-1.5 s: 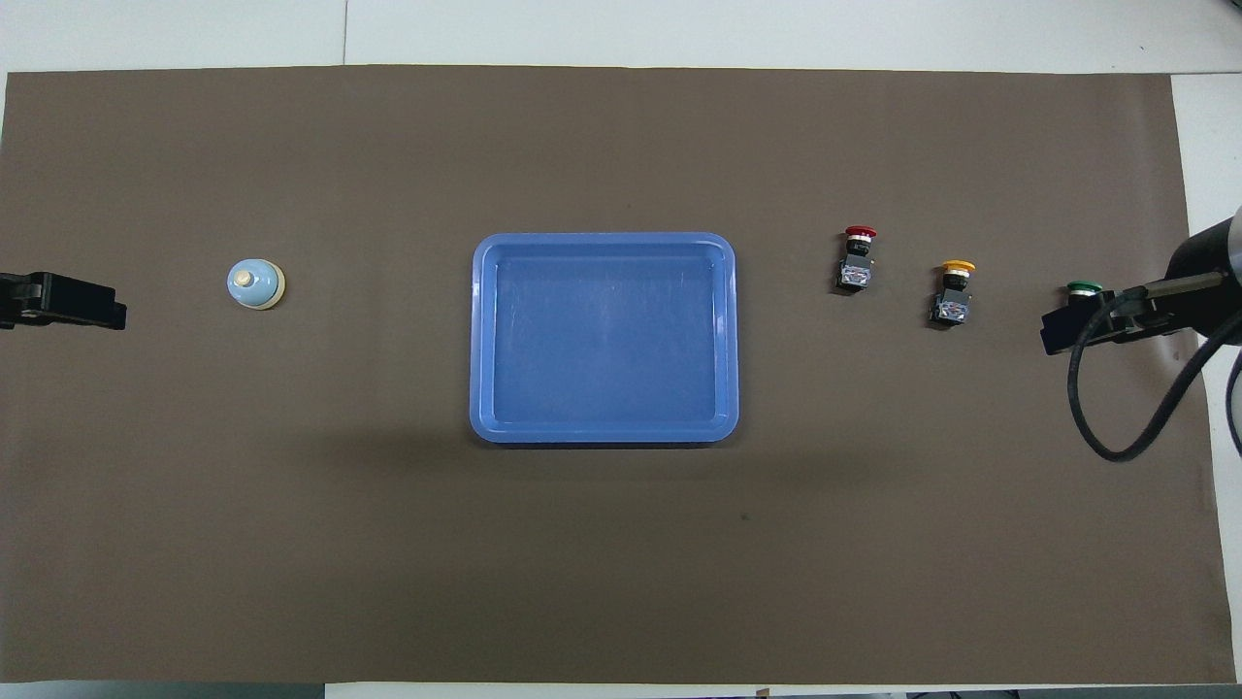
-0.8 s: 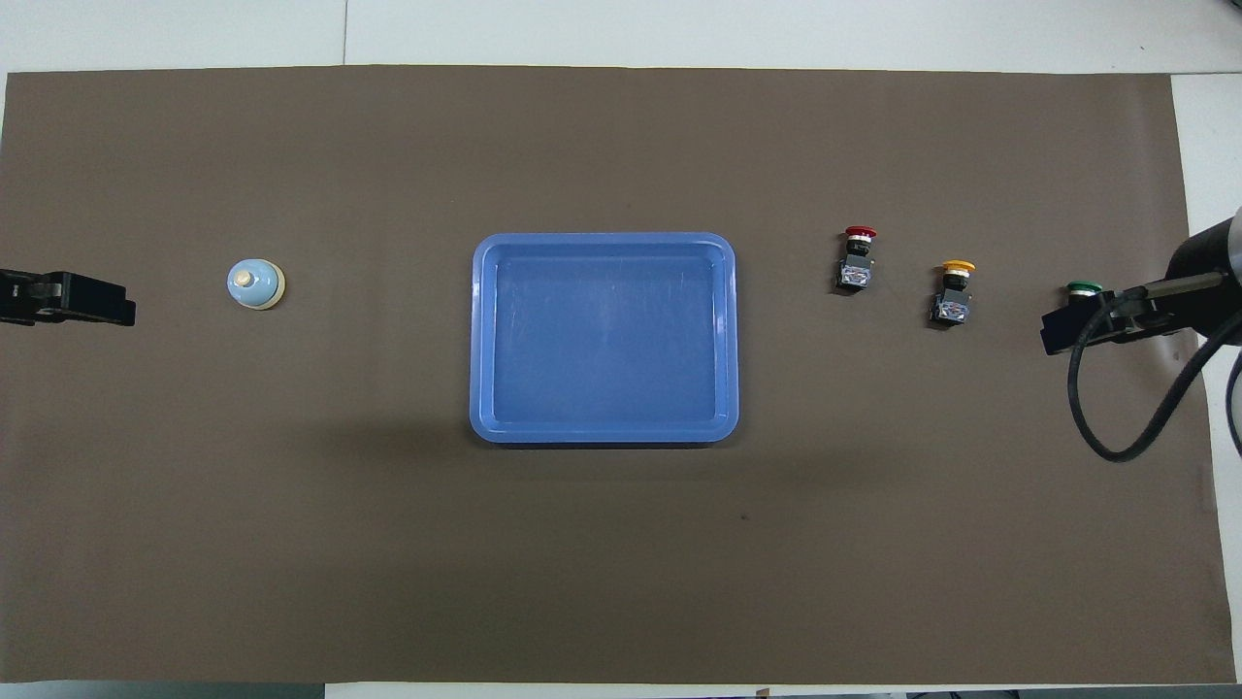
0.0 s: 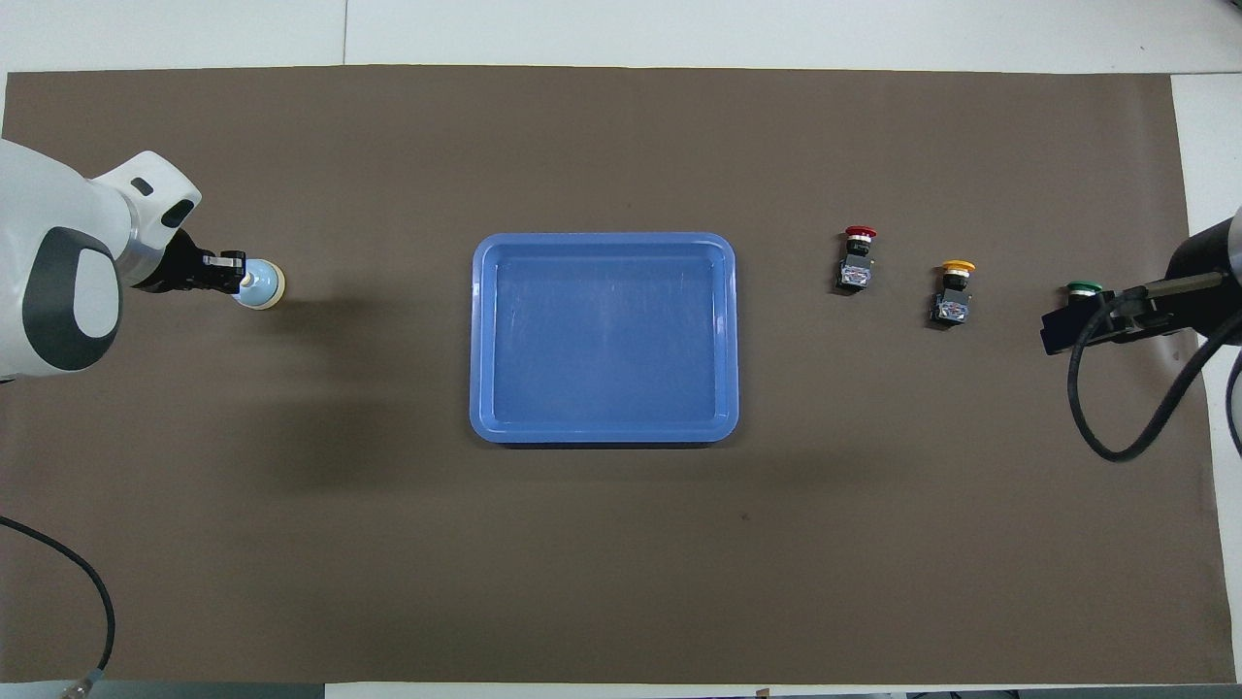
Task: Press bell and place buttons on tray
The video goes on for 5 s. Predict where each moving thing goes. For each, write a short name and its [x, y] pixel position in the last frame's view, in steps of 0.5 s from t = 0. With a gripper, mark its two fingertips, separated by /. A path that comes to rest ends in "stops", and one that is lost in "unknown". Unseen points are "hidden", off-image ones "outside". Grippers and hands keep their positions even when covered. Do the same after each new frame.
robot's left gripper: [223, 283]/[222, 283] [222, 281]/[222, 281] [231, 275]/[230, 275] [229, 276]/[228, 276] [182, 286]/[117, 293] [108, 335]/outside [114, 339]/[5, 351] [118, 343]/[10, 354] [120, 346]/[13, 355] stops
robot's right gripper: [1161, 322]/[1053, 340] [1161, 322]/[1053, 340] [1161, 322]/[1053, 340] [1161, 322]/[1053, 340] [1161, 322]/[1053, 340] [1161, 322]/[1053, 340] [1171, 322]/[1064, 339] [1174, 325]/[1066, 340] [1122, 302]/[1019, 311] [967, 275]/[882, 269] [893, 266]/[823, 255]

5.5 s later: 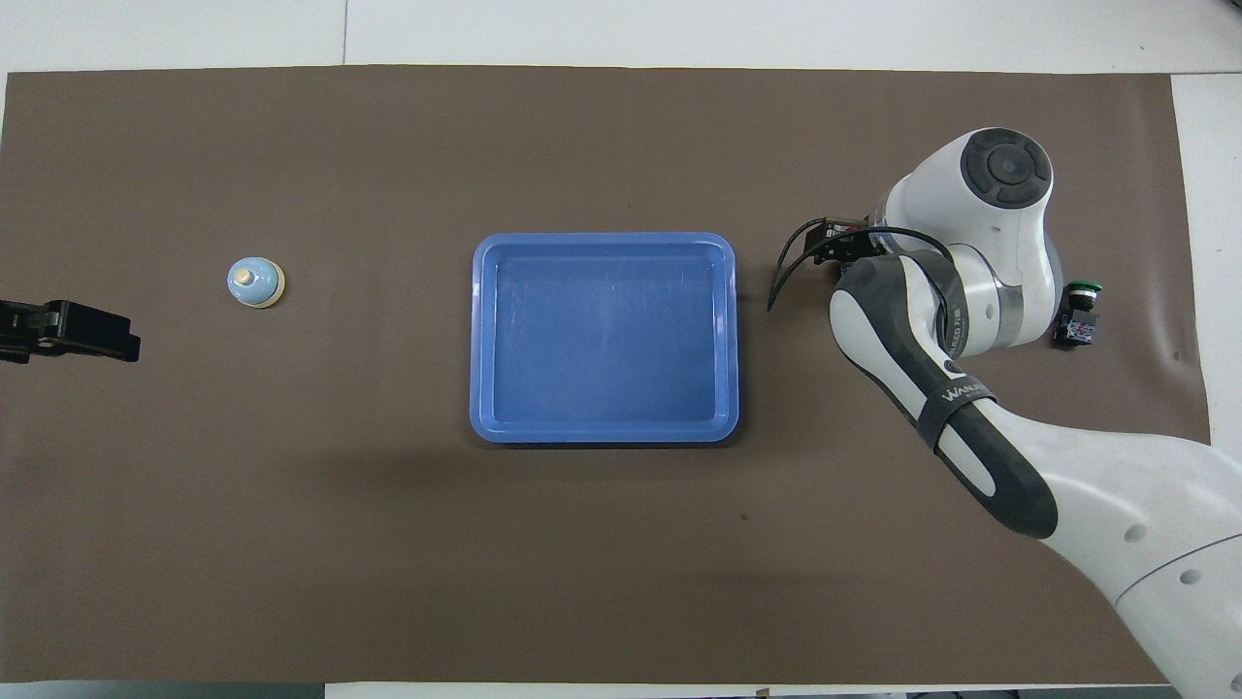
red push button: [856, 260] [856, 260] [849, 254] [828, 235] hidden hidden hidden [683, 336] stops
robot's right gripper: [886, 266]/[820, 255] [886, 270]/[823, 260] [866, 270]/[837, 265] [862, 259]/[832, 255] [742, 287]/[709, 285] [701, 328]/[671, 326] [698, 345]/[668, 343] [753, 325]/[682, 309] [950, 265]/[873, 246] [1022, 283]/[948, 268] [994, 304]/[926, 291]

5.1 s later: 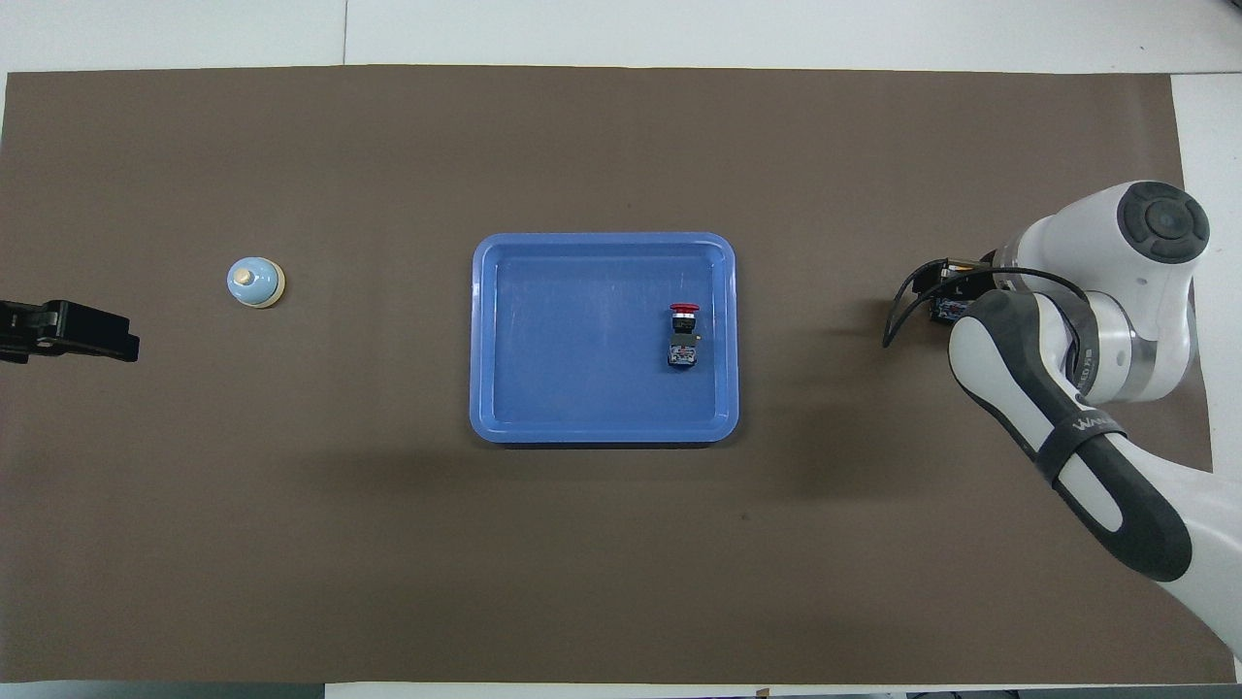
yellow push button: [953, 293] [953, 293] [943, 285] [861, 253] [732, 278] hidden hidden hidden [617, 349] stops
robot's right gripper: [992, 304]/[924, 291] [970, 309]/[926, 301] [955, 301]/[925, 297] [884, 267]/[851, 265] [720, 296]/[687, 294] [633, 331]/[602, 329] [631, 352]/[602, 350] [649, 363]/[594, 358] [820, 281]/[743, 259] [1029, 259]/[947, 243] [1141, 286]/[1062, 268]

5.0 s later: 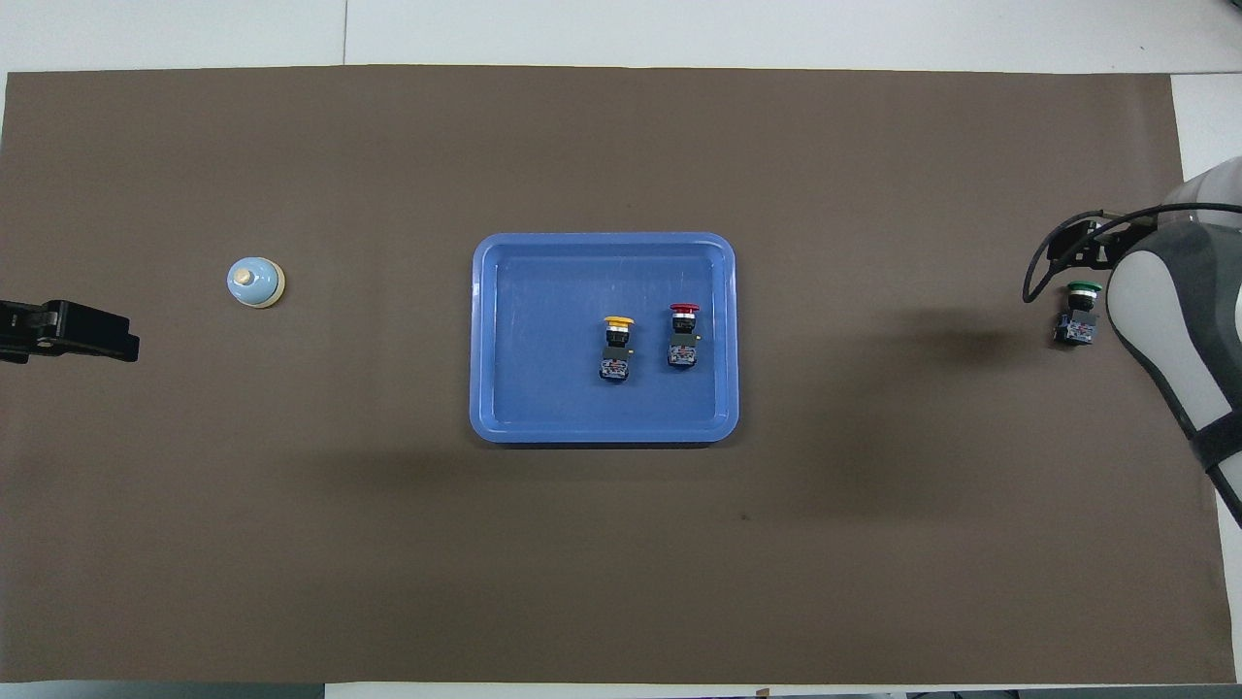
green push button: [1079, 315] [1079, 315] [1079, 314] [1074, 313] [1047, 288] [963, 238] [763, 247] hidden hidden hidden hidden
robot's right gripper: [1140, 283]/[1059, 265] [1129, 314]/[1056, 297] [1110, 317]/[1041, 300] [1093, 316]/[1051, 307] [1075, 304]/[1045, 299] [982, 251]/[948, 247] [767, 281]/[733, 275] [620, 321]/[589, 314] [568, 355]/[538, 349] [558, 365]/[529, 359] [582, 364]/[519, 344]

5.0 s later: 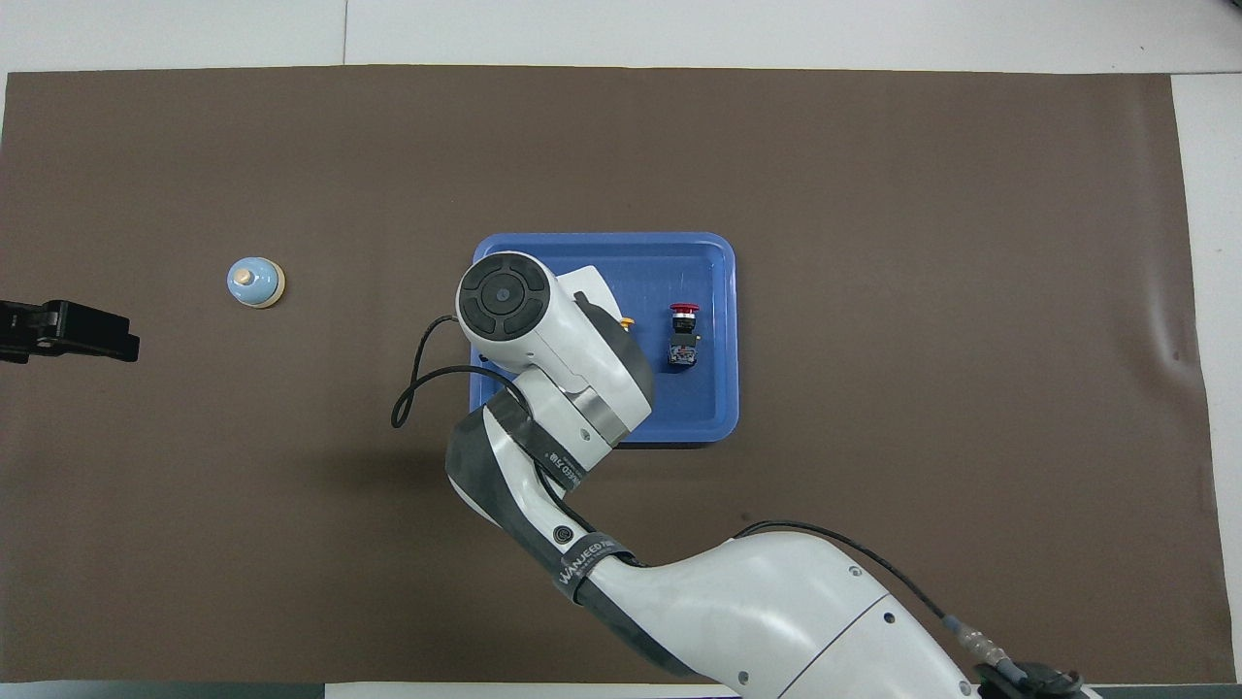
robot's left gripper: [122, 350]/[15, 355] [122, 350]/[15, 355] [123, 350]/[15, 355] [130, 333]/[52, 335] [190, 283]/[190, 283] [226, 277]/[226, 277] [221, 274]/[221, 274] [220, 268]/[219, 268] [136, 235]/[126, 236] [60, 285]/outside [81, 313]/outside
robot's right gripper: [579, 365]/[518, 347] [678, 306]/[607, 275] [887, 233]/[800, 221] [1060, 211]/[965, 217] [1197, 286]/[1087, 288] [1202, 305]/[1092, 305] stops

